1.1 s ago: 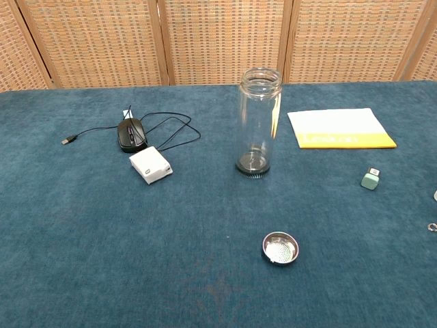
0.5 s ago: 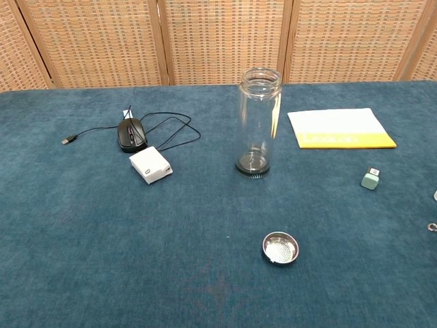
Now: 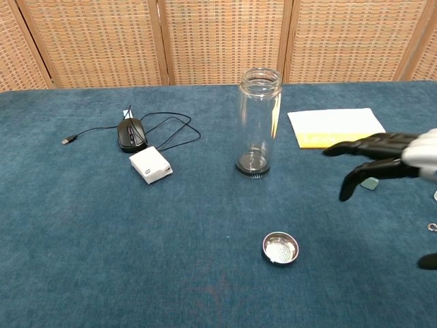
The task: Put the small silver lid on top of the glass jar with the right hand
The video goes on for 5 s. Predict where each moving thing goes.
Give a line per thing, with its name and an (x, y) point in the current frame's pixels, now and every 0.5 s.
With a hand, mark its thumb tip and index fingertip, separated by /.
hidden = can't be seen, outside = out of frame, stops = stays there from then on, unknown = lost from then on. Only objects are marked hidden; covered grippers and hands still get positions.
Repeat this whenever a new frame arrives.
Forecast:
small silver lid: (281, 249) (281, 249) (281, 249) (281, 249) (281, 249) (281, 249) (280, 248) (322, 198) (408, 140) (370, 54) (281, 39)
right robot hand: (419, 262)/(343, 199) (323, 261)/(275, 223) (285, 247)/(257, 221) (289, 250)/(268, 230) (287, 250)/(277, 237) (283, 247)/(281, 241) (281, 244)/(279, 241) (325, 193)/(324, 189) (418, 135)/(417, 130) (374, 40)/(372, 38) (282, 24)/(280, 22)

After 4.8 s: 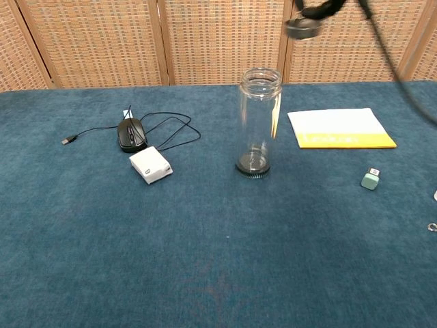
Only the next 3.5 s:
small silver lid: (303, 29) (249, 55) (255, 64) (258, 69) (260, 78) (261, 82) stops
right robot hand: (304, 13)/(302, 10) (249, 42)/(249, 39) (255, 51)/(255, 49) (258, 57)/(257, 55) (262, 69)/(252, 58) (265, 74)/(239, 28) (298, 44)/(274, 0) (395, 27)/(382, 0)

